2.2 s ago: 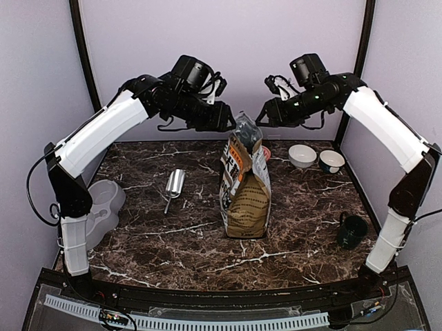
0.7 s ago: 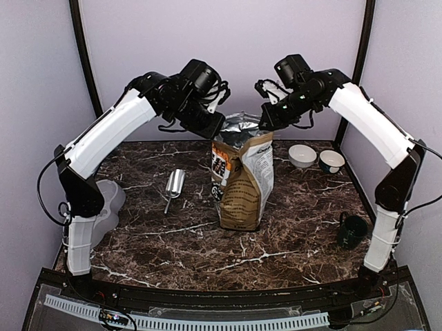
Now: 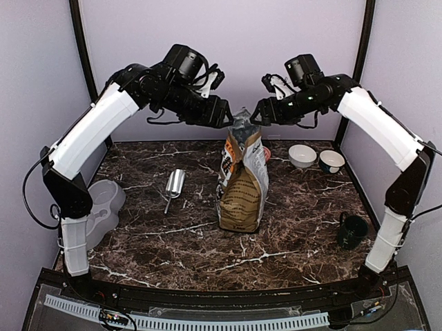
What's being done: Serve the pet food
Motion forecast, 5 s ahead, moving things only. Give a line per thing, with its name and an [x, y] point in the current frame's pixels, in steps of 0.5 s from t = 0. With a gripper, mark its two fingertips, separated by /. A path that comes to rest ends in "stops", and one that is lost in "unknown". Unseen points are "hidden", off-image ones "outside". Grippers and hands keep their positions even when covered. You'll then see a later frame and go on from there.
grey double pet bowl: [95, 214] [95, 214] [95, 214] [95, 214] [95, 214] [95, 214] [95, 214] [95, 214] [95, 214] [97, 217] [110, 219]
robot's left gripper: [214, 121]/[233, 123] [234, 136]/[237, 136] [229, 133]/[229, 133] [209, 132]/[209, 132] [190, 128]/[198, 131] [166, 135]/[191, 144] [131, 150]/[157, 158] [100, 175]/[123, 172] [108, 193]/[129, 190] [114, 199]/[126, 197] [128, 198]/[132, 197]
robot's right gripper: [250, 121]/[267, 121] [254, 129]/[266, 130] [260, 129]/[260, 129] [274, 133]/[274, 133] [290, 122]/[290, 122] [296, 119]/[305, 120] [309, 122]/[324, 123] [308, 126]/[327, 129] [308, 136]/[326, 139] [310, 139]/[328, 143] [314, 134]/[331, 139]

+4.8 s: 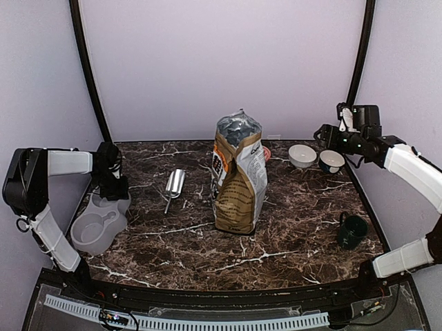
grey double pet bowl: [102, 220] [122, 217] [141, 205] [152, 193] [151, 196] [149, 199] stops
metal scoop: [174, 187] [174, 187] [178, 187] [186, 186] stops
robot's left gripper: [122, 199]/[128, 197] [141, 192]/[145, 190] [159, 175]/[163, 172] [163, 164]/[167, 162] [164, 167]/[167, 166] [164, 177]/[170, 174] [158, 169]/[171, 163] [176, 135]/[191, 133] [234, 107]/[249, 116] [245, 128]/[256, 135] [250, 142]/[259, 148]
robot's right gripper: [314, 135]/[331, 140] [315, 134]/[331, 140] [316, 135]/[332, 141] [316, 136]/[332, 142] [314, 136]/[329, 143] [312, 136]/[326, 143] [315, 134]/[329, 142] [313, 137]/[331, 149] [310, 136]/[328, 149] [310, 142]/[328, 155] [310, 146]/[327, 158]

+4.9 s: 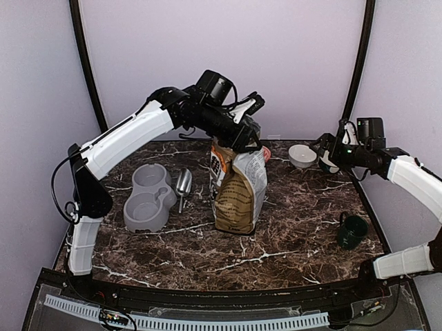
brown and white pet food bag: [238, 175] [238, 176] [240, 176] [241, 174] [241, 174] [241, 174] [241, 174] [242, 174] [250, 173] [289, 176] [312, 179]
robot's left gripper: [250, 142]/[259, 148] [256, 143]/[258, 144] [265, 142]/[265, 142] [265, 131]/[269, 130] [224, 109]/[239, 109] [147, 114]/[172, 122] [140, 135]/[165, 147] [135, 130]/[159, 142] stops
robot's right gripper: [310, 146]/[327, 158] [311, 146]/[329, 158] [317, 142]/[336, 154] [318, 146]/[337, 157] [319, 126]/[339, 137] [300, 109]/[320, 120] [252, 115]/[272, 124] [251, 133]/[259, 136] [265, 135]/[265, 135] [309, 136]/[309, 136] [326, 138]/[326, 138]

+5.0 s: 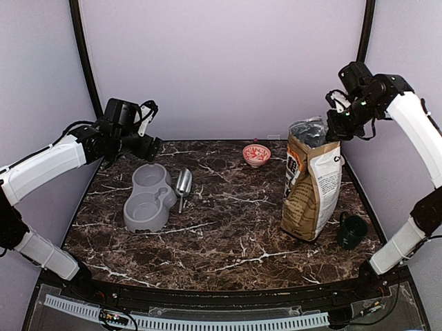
brown and white pet food bag: [312, 179] [296, 177] [267, 183] [245, 203] [244, 212] [246, 203] [243, 206] stops
robot's left gripper: [134, 132]/[159, 145] [134, 132]/[159, 145] [133, 131]/[157, 144] [131, 130]/[156, 143] [131, 130]/[156, 143] [131, 130]/[156, 143] [147, 138]/[164, 146] [162, 185]/[175, 185] [185, 213]/[195, 208] [185, 220]/[198, 215] [194, 221]/[205, 217]
robot's right gripper: [326, 138]/[326, 138] [295, 132]/[295, 132] [228, 153]/[228, 153] [200, 202]/[200, 202] [205, 225]/[205, 225] [199, 197]/[199, 197] [207, 185]/[221, 177] [269, 157]/[288, 156] [283, 179]/[292, 180] [278, 183]/[285, 183] [282, 182]/[283, 182]

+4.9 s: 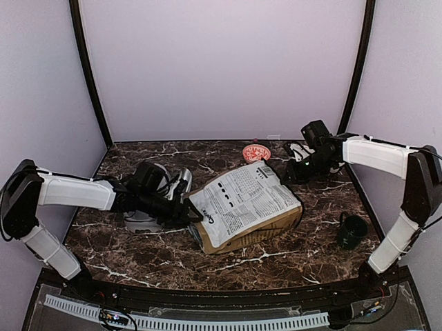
brown and white pet food bag: [242, 208] [249, 207] [256, 204] [260, 203] [261, 206] [259, 205] [259, 203] stops
robot's left gripper: [190, 223]/[202, 218] [208, 215]/[209, 215] [214, 208]/[214, 208] [215, 209]/[215, 209] [215, 216]/[215, 216] [216, 211]/[217, 211] [217, 201]/[217, 201] [219, 196]/[219, 196] [220, 195]/[220, 195] [220, 193]/[221, 193] [215, 198]/[220, 198]
robot's right gripper: [281, 183]/[283, 183] [286, 181]/[286, 181] [299, 179]/[299, 179] [298, 169]/[298, 169] [296, 173]/[296, 173] [301, 181]/[301, 181] [300, 182]/[300, 182] [300, 186]/[300, 186] [299, 187]/[299, 187] [300, 185]/[300, 185] [308, 176]/[313, 176]

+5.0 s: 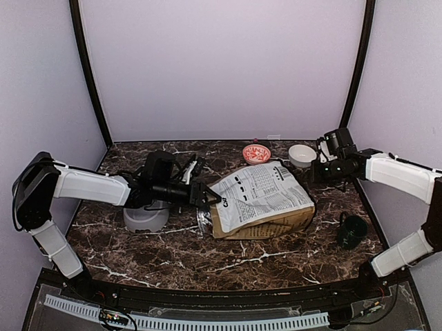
metal scoop: [184, 186] [184, 186] [184, 186] [184, 186] [184, 186] [185, 186] [189, 185] [189, 178] [194, 150] [207, 157] [220, 167]
robot's left gripper: [215, 199]/[220, 198] [205, 202]/[213, 202] [187, 188]/[200, 190] [177, 183]/[191, 186] [176, 196]/[187, 199] [177, 202]/[186, 204] [181, 201]/[184, 202] [182, 197]/[184, 198] [185, 170]/[188, 171] [197, 159]/[199, 160] [209, 172]/[210, 174]
robot's right gripper: [308, 175]/[315, 175] [315, 165]/[329, 166] [316, 162]/[332, 164] [316, 162]/[333, 164] [316, 161]/[333, 163] [316, 162]/[333, 164] [315, 163]/[332, 165] [315, 162]/[331, 164] [320, 149]/[337, 152] [314, 139]/[332, 141] [281, 133]/[294, 131]

